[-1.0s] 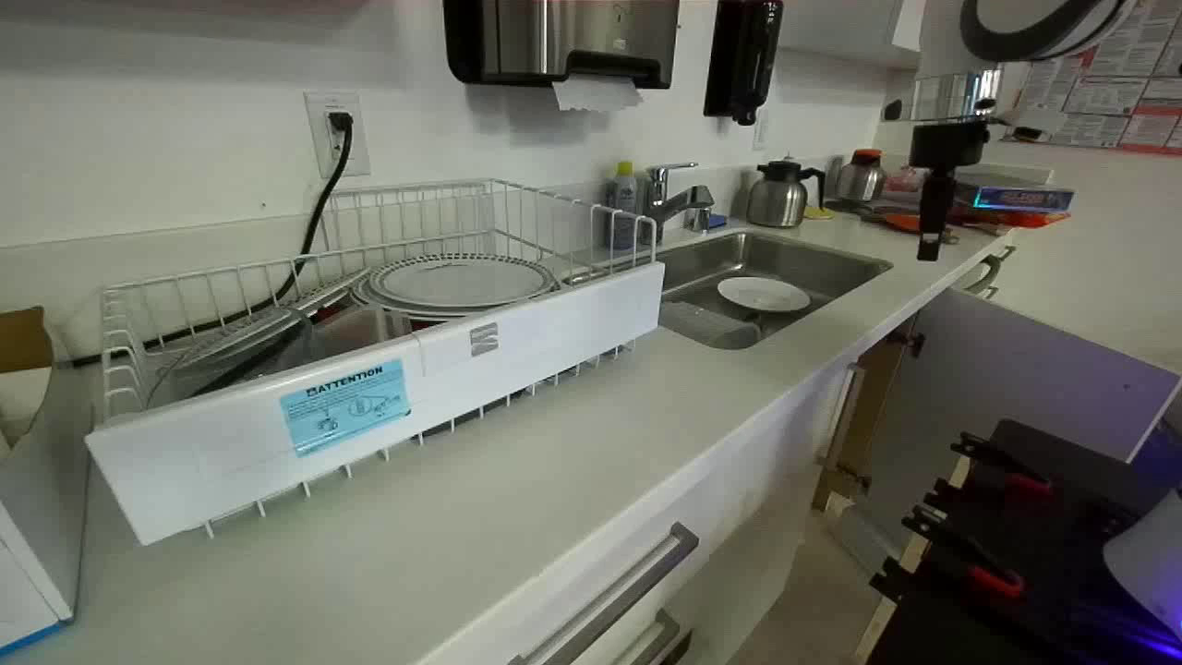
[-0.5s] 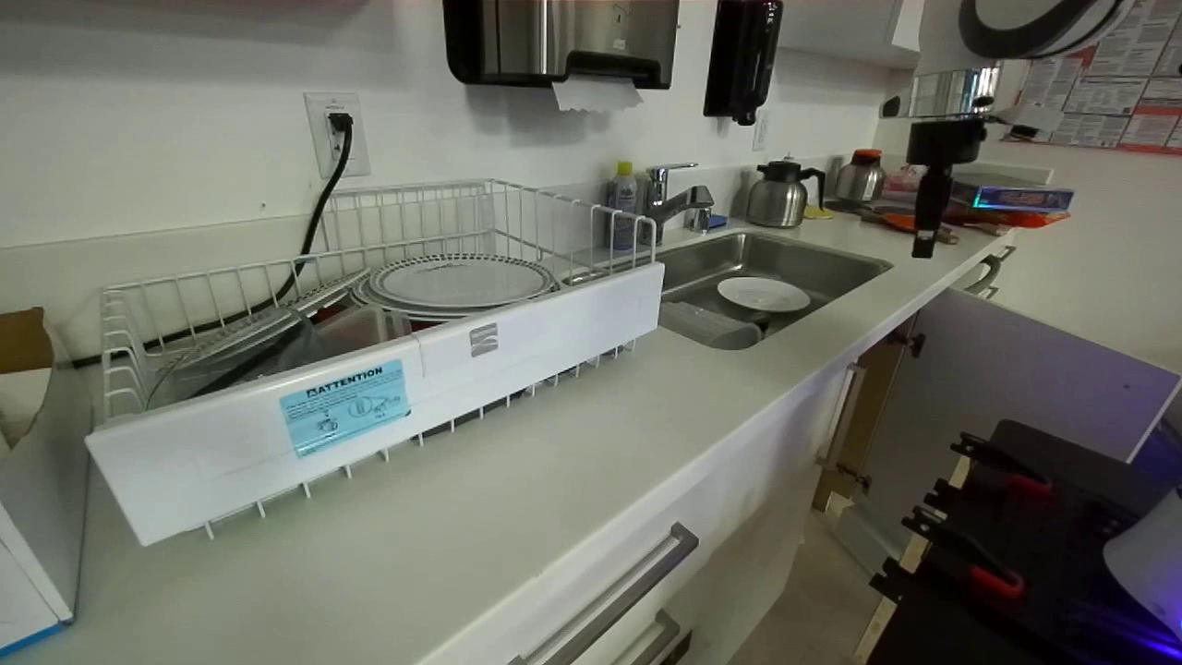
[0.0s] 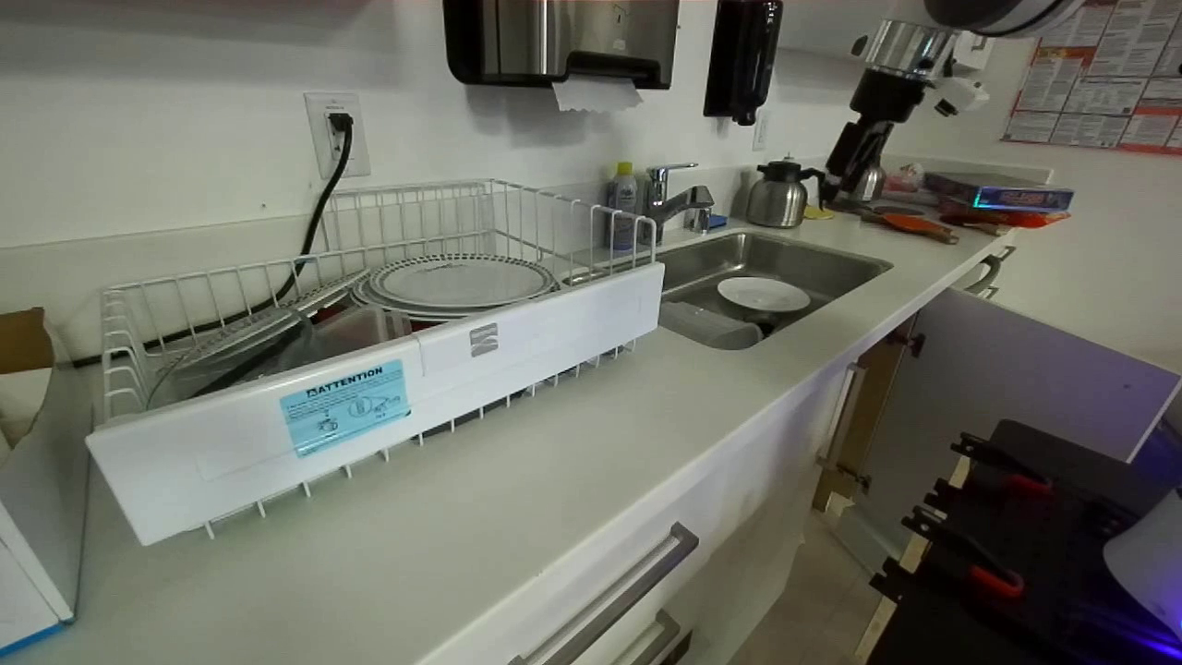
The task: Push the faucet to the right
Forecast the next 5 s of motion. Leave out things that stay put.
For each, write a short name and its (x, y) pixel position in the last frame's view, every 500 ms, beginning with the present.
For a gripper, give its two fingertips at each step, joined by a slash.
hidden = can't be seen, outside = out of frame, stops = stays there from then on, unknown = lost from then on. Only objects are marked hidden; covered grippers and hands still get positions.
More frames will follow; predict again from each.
chrome faucet spout: (683, 201) (683, 201) (683, 201) (683, 201) (683, 201) (683, 201) (685, 201) (691, 201) (704, 200) stops
gripper: (843, 189)/(824, 198) (772, 180)/(749, 191) (773, 181)/(748, 192) (726, 180)/(695, 188) (683, 186)/(660, 191) (661, 193)/(656, 194) (675, 196)/(675, 196) (690, 198)/(689, 198) (720, 199)/(719, 199) (756, 194)/(755, 194) (779, 182)/(779, 182)

